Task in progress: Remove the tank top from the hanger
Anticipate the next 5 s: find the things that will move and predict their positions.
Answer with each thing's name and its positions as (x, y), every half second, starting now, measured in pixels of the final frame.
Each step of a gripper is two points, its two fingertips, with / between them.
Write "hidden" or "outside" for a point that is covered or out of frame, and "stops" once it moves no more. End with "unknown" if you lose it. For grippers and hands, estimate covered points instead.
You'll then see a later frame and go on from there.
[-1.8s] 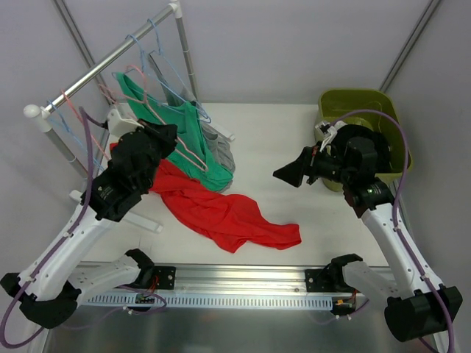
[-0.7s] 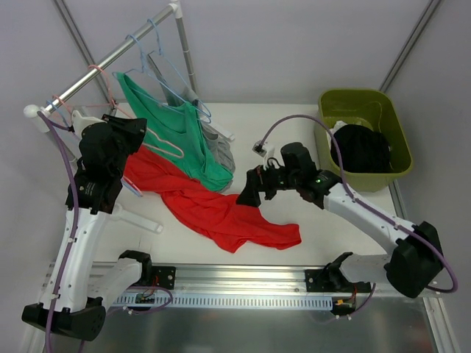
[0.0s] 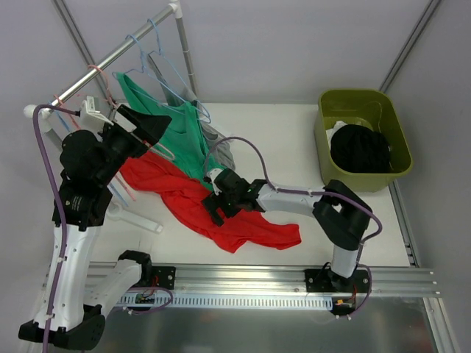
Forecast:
red tank top: (208, 201) (204, 197) (218, 178) (313, 135) (367, 114) (351, 137) (348, 143) stops
green tank top: (177, 138) (173, 135) (168, 135) (174, 141) (177, 143) (177, 143) (177, 143) (177, 143) (177, 143) (177, 144) (178, 146)
robot's left gripper: (153, 129)/(169, 116) (150, 166)/(171, 179) (153, 187)/(176, 198) (150, 189)/(174, 201) (152, 189)/(175, 202) (155, 188)/(177, 200) (150, 148)/(166, 158) (168, 97)/(189, 82) (165, 89)/(181, 74) (168, 90)/(171, 87) (163, 88)/(163, 88)
robot's right gripper: (214, 220)/(231, 205) (231, 210)/(231, 210) (251, 150)/(251, 150) (387, 37)/(387, 37) (414, 41)/(414, 41) (347, 134)/(358, 139) (355, 108)/(381, 121) (320, 134)/(338, 143) (315, 148)/(332, 153) (313, 152)/(330, 157) (314, 152)/(330, 157)

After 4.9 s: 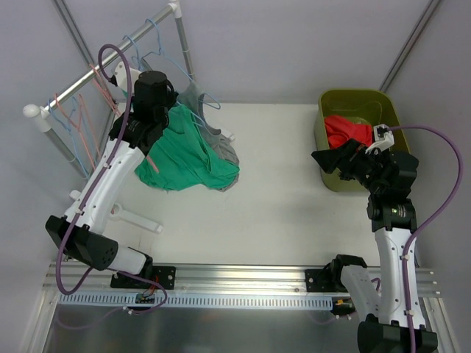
green tank top: (178, 147) (176, 144) (174, 141) (182, 162) (183, 181) (183, 183) (183, 182) (188, 177) (213, 180) (221, 183) (221, 183)
gray tank top: (197, 131) (197, 131) (197, 131) (197, 131) (197, 131) (197, 131) (197, 131) (197, 129) (196, 124) stops
blue wire hanger: (158, 90) (151, 87) (152, 97) (175, 149) (199, 193) (199, 197) (199, 196) (188, 134) (188, 81) (155, 83) (168, 116)
robot's left gripper: (166, 89)/(166, 89) (156, 84)/(156, 84) (161, 96)/(161, 96) (179, 148)/(179, 148) (197, 208)/(197, 208) (198, 211)/(198, 211) (198, 211)/(198, 211) (190, 182)/(190, 182) (212, 99)/(212, 99) (166, 109)/(167, 109) (183, 129)/(183, 129)
robot's right gripper: (314, 152)/(330, 157) (314, 152)/(330, 157) (312, 152)/(327, 155) (276, 162)/(286, 151) (223, 157)/(234, 146) (219, 156)/(224, 152) (229, 146)/(229, 146) (248, 152)/(248, 152) (320, 164)/(320, 164) (293, 183)/(318, 180) (289, 183)/(313, 179)

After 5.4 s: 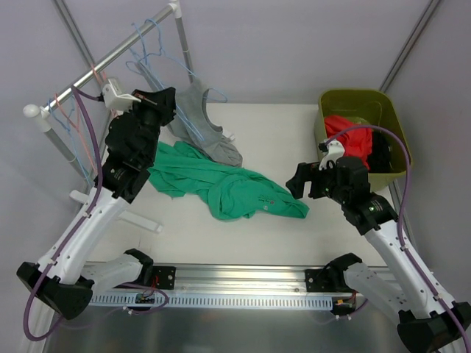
green tank top: (221, 183) (221, 183) (221, 183) (219, 183) (215, 183) (282, 127) (350, 96) (355, 121) (354, 133) stops
gray tank top: (194, 122) (194, 122) (194, 122) (193, 122) (192, 120) (197, 127) stops
pink wire hanger: (116, 125) (118, 124) (122, 122) (99, 119) (108, 125) (123, 119) (120, 124) stops
blue wire hanger: (161, 88) (149, 96) (144, 99) (140, 99) (131, 103) (141, 99) (141, 99) (142, 98) (142, 99) (136, 102) (139, 102)
robot's left gripper: (171, 88)/(171, 88) (150, 90)/(150, 90) (151, 100)/(154, 95) (141, 113)/(157, 98) (128, 156)/(150, 161) (142, 184)/(166, 190) (146, 186)/(169, 194) (146, 187)/(169, 194) (151, 185)/(170, 198) (162, 114)/(180, 110) (176, 67)/(200, 49)
robot's right gripper: (287, 183)/(311, 179) (276, 181)/(297, 175) (234, 188)/(254, 179) (224, 203)/(244, 193) (237, 191)/(239, 191) (285, 90)/(288, 89) (411, 27)/(416, 28) (371, 110)/(373, 110) (349, 132)/(367, 139) (368, 108)/(396, 123) (321, 161)/(342, 167)

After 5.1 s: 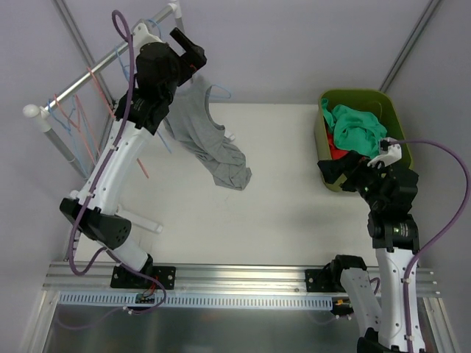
gray tank top: (199, 130) (199, 130) (197, 130) (196, 123) (200, 125) (217, 151) (237, 184) (239, 183) (245, 182) (248, 189) (251, 201)
blue wire hanger: (173, 68) (173, 68) (173, 70) (173, 61) (187, 73) (217, 121) (247, 180) (244, 188) (253, 174) (275, 127) (277, 79)
robot's left gripper: (179, 67)/(202, 49) (176, 70)/(190, 55) (183, 64)/(183, 64) (184, 56)/(184, 55) (206, 62)/(206, 62) (240, 117)/(241, 117) (251, 190)/(251, 190) (249, 198)/(249, 198) (249, 200)/(249, 200) (288, 145)/(288, 145) (303, 88)/(304, 88)
robot's right gripper: (320, 161)/(341, 166) (307, 169)/(329, 168) (306, 172)/(327, 170) (306, 173)/(327, 170) (307, 173)/(328, 170) (299, 170)/(319, 167) (268, 175)/(276, 169) (272, 158)/(272, 158) (308, 128)/(308, 128) (307, 161)/(307, 161) (297, 179)/(303, 178)

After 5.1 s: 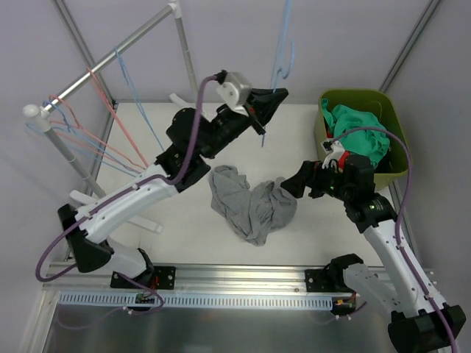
gray tank top: (252, 204) (252, 204) (252, 204) (252, 204) (252, 204) (252, 204) (252, 204) (252, 204) (253, 204) (294, 151) (346, 101)
blue wire hanger: (139, 101) (134, 103) (134, 103) (137, 102) (141, 100) (134, 94) (133, 91) (141, 97) stops
blue wire hanger: (278, 66) (229, 105) (182, 90) (152, 81) (152, 90) (145, 85) (145, 83) (152, 88) (150, 88) (150, 85) (148, 82)
robot's left gripper: (286, 89)/(287, 89) (240, 102)/(241, 102) (189, 70)/(190, 70) (168, 79)/(168, 78) (160, 95)/(175, 78) (168, 107)/(188, 100) (180, 142)/(195, 150) (174, 163)/(188, 185) (179, 189)/(194, 209) (170, 189)/(189, 208) (169, 188)/(188, 207)
robot's right gripper: (282, 183)/(300, 180) (275, 181)/(293, 178) (274, 182)/(292, 179) (272, 183)/(290, 181) (263, 191)/(282, 189) (264, 186)/(285, 184) (258, 186)/(279, 183) (241, 193)/(262, 185) (242, 208)/(252, 202) (270, 154)/(271, 154) (375, 68)/(376, 68)

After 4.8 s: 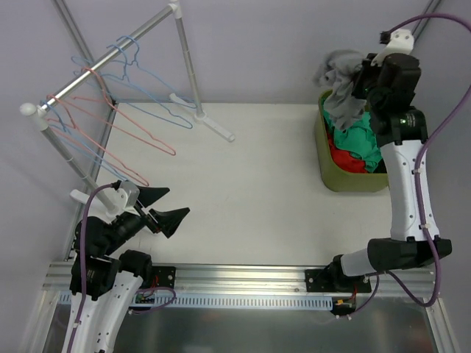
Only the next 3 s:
gray tank top: (344, 85) (350, 133) (351, 139) (354, 140) stops
pink wire hanger: (123, 117) (123, 116) (124, 115) (124, 115) (124, 115) (120, 121) (114, 124)
blue wire hanger: (144, 80) (154, 87) (147, 86) (150, 88) (150, 86) (155, 84) (152, 88)
robot's left gripper: (169, 188)/(188, 207) (169, 189)/(188, 207) (170, 188)/(189, 206) (166, 185)/(187, 196) (139, 188)/(166, 184) (123, 194)/(151, 188) (130, 194)/(157, 190)
robot's right gripper: (357, 76)/(359, 76) (355, 122)/(356, 122) (341, 143)/(342, 143) (353, 107)/(377, 118) (334, 157)/(365, 159) (341, 196)/(373, 198) (343, 198)/(375, 200)

